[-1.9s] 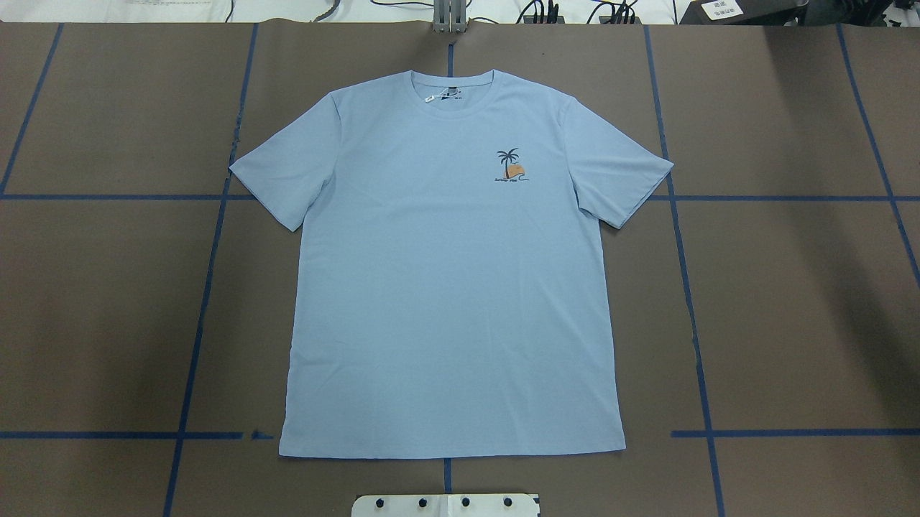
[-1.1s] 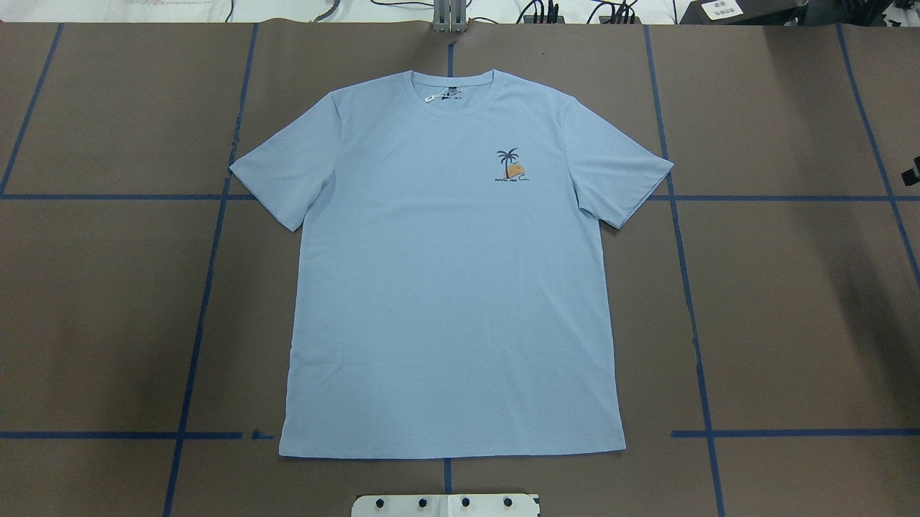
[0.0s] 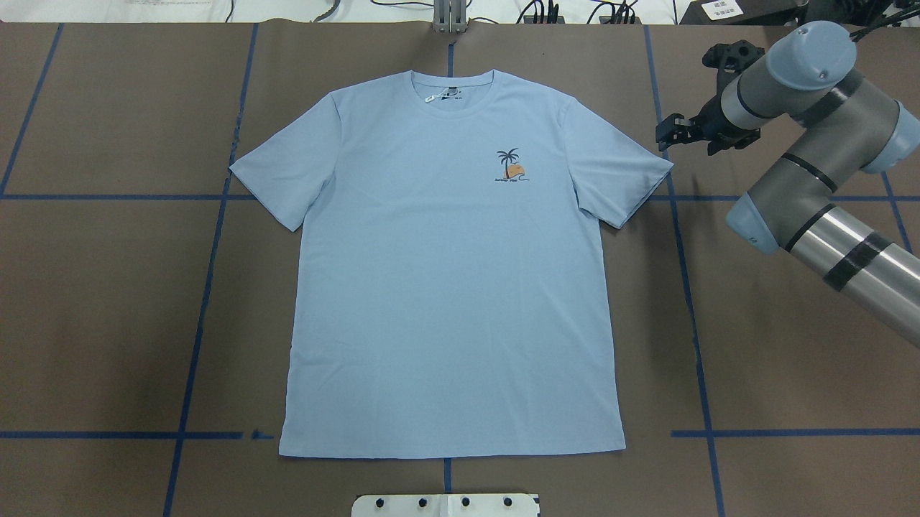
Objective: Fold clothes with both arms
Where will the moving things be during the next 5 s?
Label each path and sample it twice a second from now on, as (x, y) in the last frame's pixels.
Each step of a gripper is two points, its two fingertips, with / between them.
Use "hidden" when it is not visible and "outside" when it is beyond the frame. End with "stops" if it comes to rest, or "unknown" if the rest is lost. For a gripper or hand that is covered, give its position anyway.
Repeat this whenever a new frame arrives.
robot's left gripper: outside outside outside outside outside outside outside (36, 161)/(84, 162) (148, 148)/(193, 143) (203, 162)/(243, 155) (221, 166)/(251, 160)
robot's right gripper: (661, 148)/(706, 151) (648, 157)/(686, 160) (656, 164)/(677, 165) (655, 160)/(656, 160) (567, 152)/(567, 152) (517, 139)/(518, 139) (480, 125)/(509, 139) (493, 129)/(541, 151) (511, 137)/(560, 158) (522, 142)/(571, 164) (528, 143)/(577, 165)

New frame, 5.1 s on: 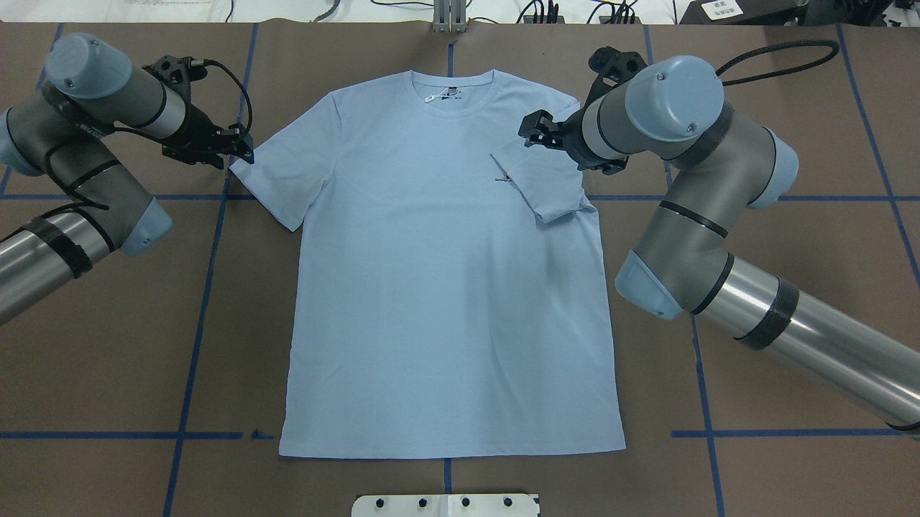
robot's left gripper: (222, 166)/(252, 161) (229, 167)/(247, 164) (232, 167)/(246, 165) (248, 160)/(248, 160) (319, 155)/(320, 155) (371, 162)/(372, 162) (381, 149)/(385, 147) (344, 173)/(376, 150) (338, 241)/(372, 220) (329, 272)/(363, 252) (330, 272)/(366, 251)
robot's right gripper: (529, 143)/(577, 164) (531, 143)/(580, 165) (531, 143)/(580, 164) (534, 143)/(583, 165) (545, 151)/(593, 173) (545, 152)/(594, 174) (545, 151)/(593, 173) (552, 172)/(601, 194) (541, 302)/(593, 325) (559, 385)/(610, 413) (585, 420)/(631, 449)

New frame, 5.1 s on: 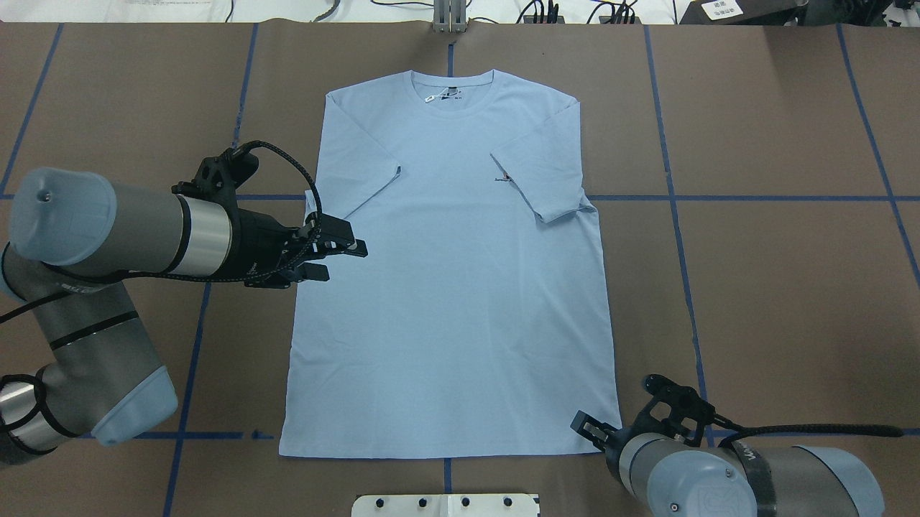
light blue T-shirt: (451, 270) (451, 270) (451, 270) (451, 270) (451, 270) (451, 270) (451, 270) (451, 270) (452, 271) (454, 277) (453, 251)
robot's left gripper: (330, 273)/(365, 251) (330, 274)/(365, 252) (330, 279)/(365, 256) (317, 377)/(354, 352) (299, 433)/(336, 409) (280, 452)/(318, 429) (274, 453)/(310, 431) (288, 446)/(299, 439) (299, 446)/(299, 446) (308, 463)/(308, 462) (322, 373)/(322, 373)
robot's right gripper: (588, 426)/(633, 454) (600, 436)/(630, 454) (618, 439)/(619, 440) (612, 437)/(614, 437) (606, 437)/(607, 438) (601, 434)/(601, 435) (598, 433)/(599, 433) (597, 432)/(598, 433) (596, 430)/(597, 431) (615, 428)/(616, 429) (597, 353)/(598, 354)

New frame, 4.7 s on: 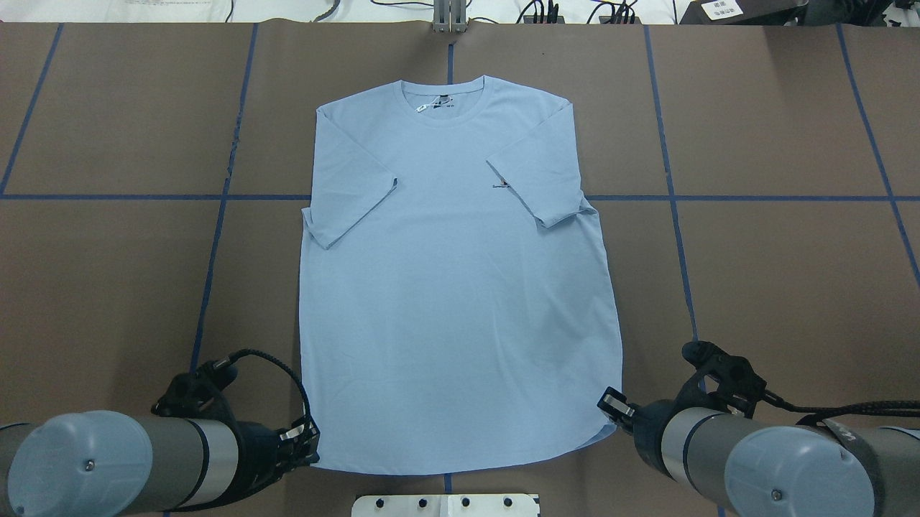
light blue T-shirt: (454, 279) (453, 234) (447, 199) (445, 179) (447, 175) (447, 174) (447, 175) (447, 175) (447, 175) (450, 179) (457, 187)
robot's left gripper: (314, 451)/(315, 450) (314, 314)/(315, 314) (284, 182)/(285, 182) (282, 122)/(283, 122) (300, 111)/(300, 111) (295, 110)/(306, 106) (292, 114)/(320, 100) (291, 120)/(320, 104) (284, 123)/(313, 107) stops
robot's right gripper: (615, 413)/(615, 414) (590, 300)/(591, 301) (598, 162)/(598, 163) (584, 101)/(585, 101) (579, 100)/(580, 100) (572, 98)/(578, 100) (558, 125)/(575, 133) (578, 219)/(600, 233) (588, 238)/(610, 252) (589, 228)/(605, 238) (594, 229)/(595, 229)

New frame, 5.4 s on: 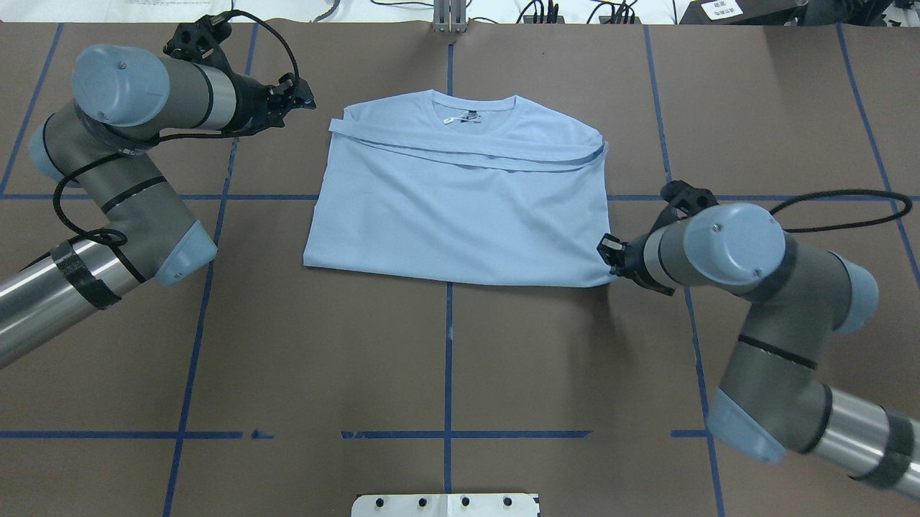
light blue T-shirt: (463, 194) (506, 267) (549, 341) (558, 356) (558, 356) (558, 356) (558, 356) (557, 355) (540, 343) (491, 313) (460, 267)
robot's left gripper: (283, 121)/(312, 105) (288, 139)/(318, 122) (311, 181)/(344, 164) (335, 247)/(374, 221) (352, 312)/(395, 284) (360, 341)/(400, 316) (369, 348)/(400, 329) (375, 343)/(391, 334) (372, 306)/(372, 306) (348, 213)/(348, 213) (361, 127)/(361, 127)
robot's right gripper: (615, 272)/(615, 272) (661, 398)/(661, 398) outside outside (623, 389)/(678, 420) (605, 316)/(657, 343) (607, 308)/(658, 333) (606, 311)/(658, 335) (607, 310)/(659, 334) (600, 299)/(651, 324) (581, 290)/(630, 315)

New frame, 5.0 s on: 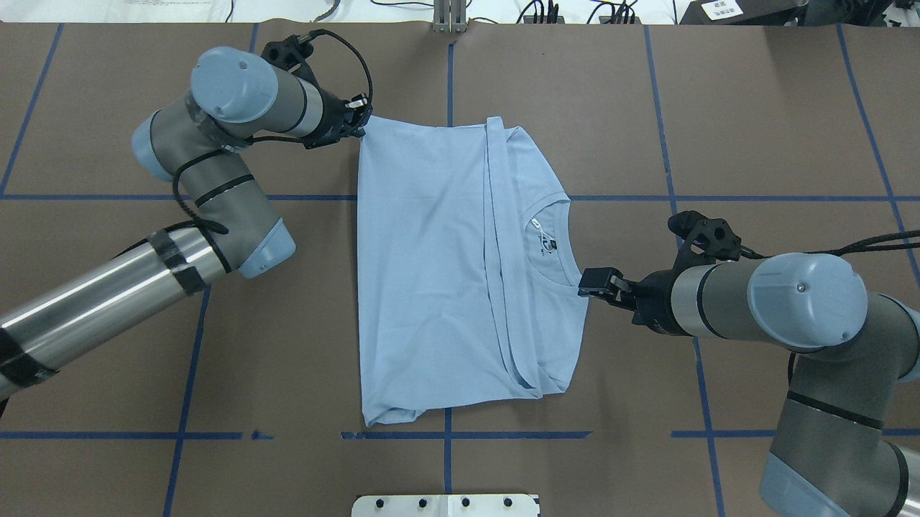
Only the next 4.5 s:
light blue T-shirt: (461, 269) (447, 246) (447, 246) (447, 246) (447, 246) (447, 246) (447, 246) (449, 247) (455, 251) (460, 253)
robot's left gripper: (360, 131)/(360, 131) (368, 110)/(371, 108) (333, 141)/(355, 127) stops
robot's right gripper: (582, 290)/(631, 315) (552, 281)/(600, 306) (498, 289)/(549, 310) (470, 340)/(512, 338) (475, 360)/(501, 351) (480, 365)/(500, 356) (496, 358)/(496, 358) (527, 359)/(527, 359) (564, 367)/(565, 367) (554, 381)/(581, 371)

